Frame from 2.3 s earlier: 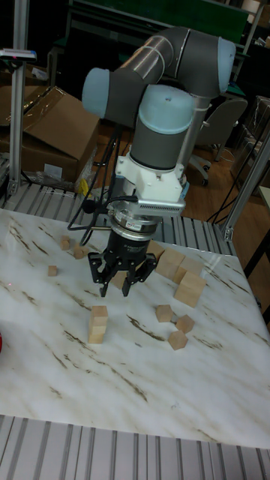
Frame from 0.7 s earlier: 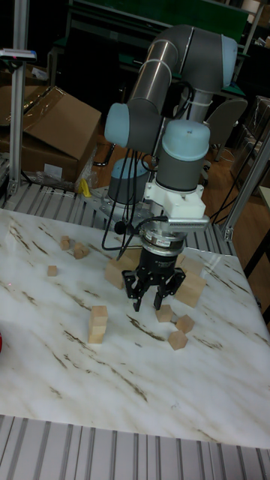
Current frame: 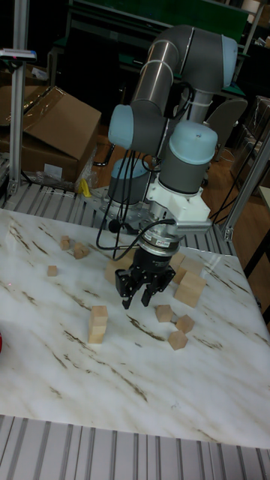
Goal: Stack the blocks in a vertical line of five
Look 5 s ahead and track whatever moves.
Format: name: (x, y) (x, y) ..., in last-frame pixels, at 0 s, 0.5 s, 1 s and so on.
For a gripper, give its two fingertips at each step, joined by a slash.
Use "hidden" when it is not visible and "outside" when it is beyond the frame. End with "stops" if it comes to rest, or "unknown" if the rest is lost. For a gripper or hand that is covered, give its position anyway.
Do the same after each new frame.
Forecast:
black two-finger gripper: (126, 308)/(146, 305) (132, 308)/(150, 304) (137, 308)/(155, 303) (148, 309)/(165, 304) (163, 310)/(178, 305) (162, 310)/(176, 306) (161, 311)/(175, 307) (160, 311)/(174, 308) (160, 312)/(175, 308) (160, 312)/(176, 308) (158, 314)/(175, 309)

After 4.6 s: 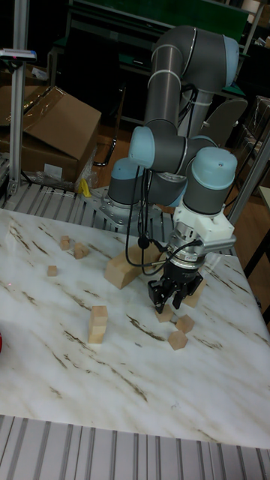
small wooden cube: (165, 313) (165, 313) (165, 313) (165, 314) (165, 314) (165, 314) (165, 314) (164, 314) (162, 314) (160, 314) (151, 311)
black two-finger gripper: (159, 313)/(176, 308) (158, 314)/(175, 309) (157, 315)/(174, 311) (157, 315)/(174, 310) (157, 314)/(175, 310) (158, 315)/(175, 310) (159, 315)/(176, 311) (159, 316)/(176, 311) (157, 317)/(173, 313) (155, 318)/(169, 314) (146, 316)/(160, 312)

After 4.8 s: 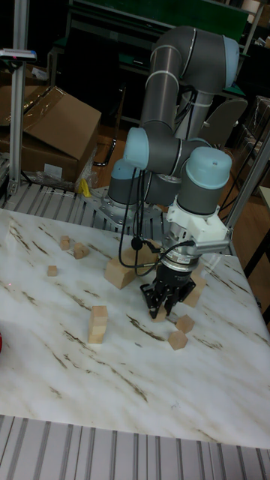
small wooden cube: (158, 313) (139, 308) (125, 304) (126, 306) (127, 307) (127, 303) (126, 300) (119, 292) (112, 284) (106, 278) (106, 280)
black two-finger gripper: (154, 318)/(167, 315) (136, 313)/(149, 309) (121, 309)/(135, 305) (122, 310)/(136, 307) (123, 312)/(138, 309) (122, 308)/(137, 305) (121, 305)/(137, 302) (114, 297)/(130, 294) (107, 289)/(123, 286) (102, 283)/(117, 279) (101, 285)/(117, 282)

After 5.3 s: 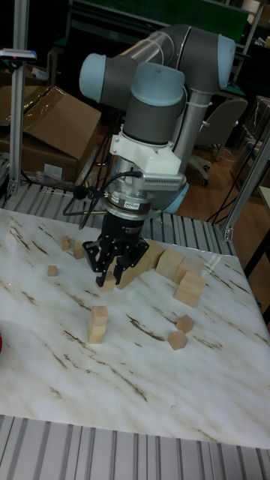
small wooden cube: (105, 282) (108, 289) (107, 295) (106, 301) (105, 302) (104, 303) (103, 305) stops
black two-finger gripper: (100, 286)/(117, 283) (100, 294)/(119, 293) (99, 300)/(117, 298) (98, 305)/(116, 304) (97, 307)/(115, 305) (96, 308)/(114, 307) (95, 310)/(113, 308) stops

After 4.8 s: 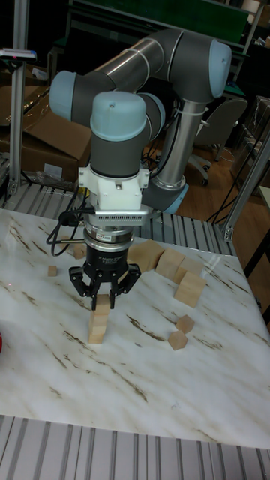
black two-finger gripper: (94, 309)/(112, 307) (92, 308)/(112, 306) (91, 306)/(113, 304) (88, 304)/(114, 300) (85, 301)/(115, 296) (92, 293)/(122, 288) (108, 291)/(135, 287) (125, 295)/(149, 291) (142, 298)/(163, 296) (145, 298)/(164, 294) (144, 296)/(161, 289)

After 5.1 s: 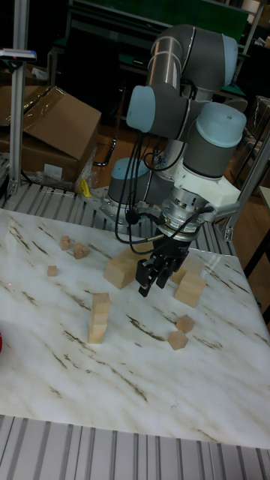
black two-finger gripper: (144, 296)/(161, 288) (149, 299)/(166, 292) (154, 302)/(171, 296) (160, 306)/(177, 300) (167, 309)/(184, 303) (173, 313)/(192, 306) (175, 321)/(194, 315) (175, 331)/(193, 326) (175, 342)/(192, 338) (174, 345)/(192, 340) (173, 348)/(191, 343)

